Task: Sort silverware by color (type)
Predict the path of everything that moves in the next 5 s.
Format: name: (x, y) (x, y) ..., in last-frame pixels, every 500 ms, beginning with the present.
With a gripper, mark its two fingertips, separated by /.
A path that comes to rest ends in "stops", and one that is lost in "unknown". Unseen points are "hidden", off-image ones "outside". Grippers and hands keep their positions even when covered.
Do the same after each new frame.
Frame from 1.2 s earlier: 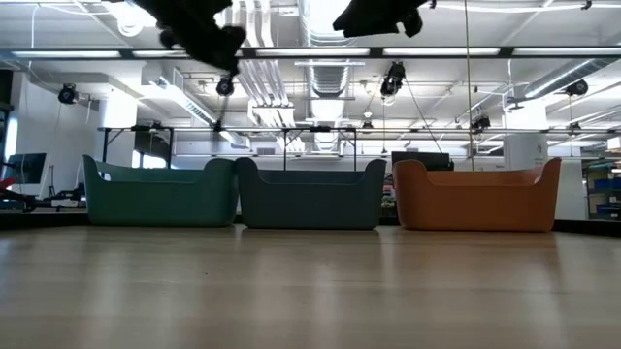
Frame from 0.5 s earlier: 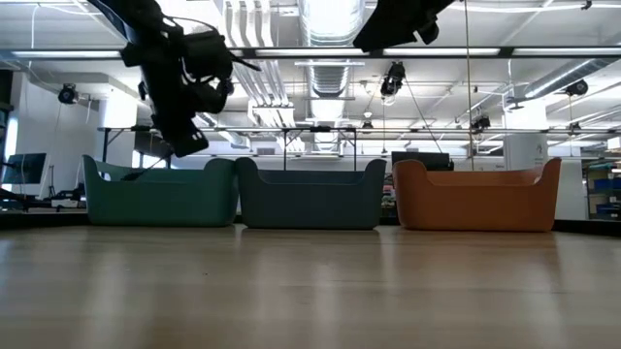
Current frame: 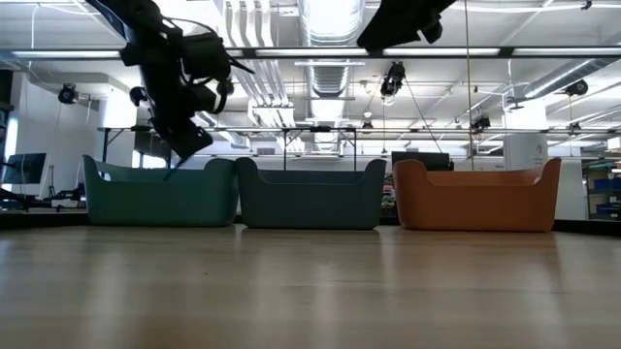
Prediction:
robot's left gripper: (178, 151)/(181, 155) (184, 116)/(193, 117) (225, 33)/(230, 26) (222, 51)/(223, 40) (198, 116)/(197, 107) (177, 158)/(176, 150) (167, 176)/(166, 170) (167, 177)/(166, 171) (175, 123)/(173, 113) (169, 68)/(166, 53) (157, 35)/(152, 19)
robot's right gripper: (360, 46)/(366, 50) (396, 28)/(402, 33) (420, 76)/(425, 84) (425, 101)/(426, 110) (435, 131)/(436, 140) (443, 146)/(444, 153) (447, 159)/(449, 165) (447, 159)/(449, 165) (457, 135)/(458, 142) (466, 129)/(467, 136) (473, 89)/(473, 98)

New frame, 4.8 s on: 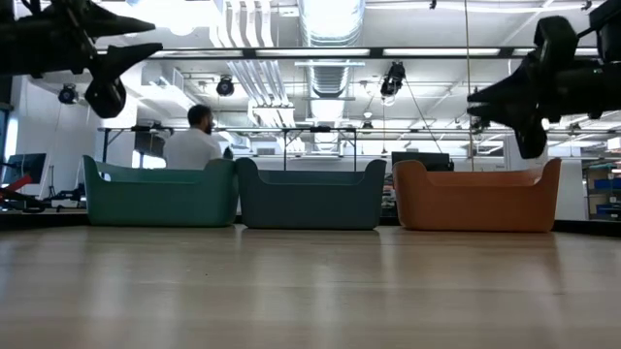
robot's left gripper: (162, 45)/(157, 29) (151, 24)/(144, 8) (152, 27)/(146, 11) (157, 34)/(151, 18) (161, 43)/(156, 28) (165, 54)/(161, 38) (168, 63)/(164, 48) (170, 72)/(167, 58) (172, 80)/(169, 66) (173, 86)/(170, 72) (174, 92)/(171, 79)
robot's right gripper: (470, 104)/(470, 112) (482, 67)/(480, 77) (483, 64)/(481, 74) (481, 69)/(479, 79) stops

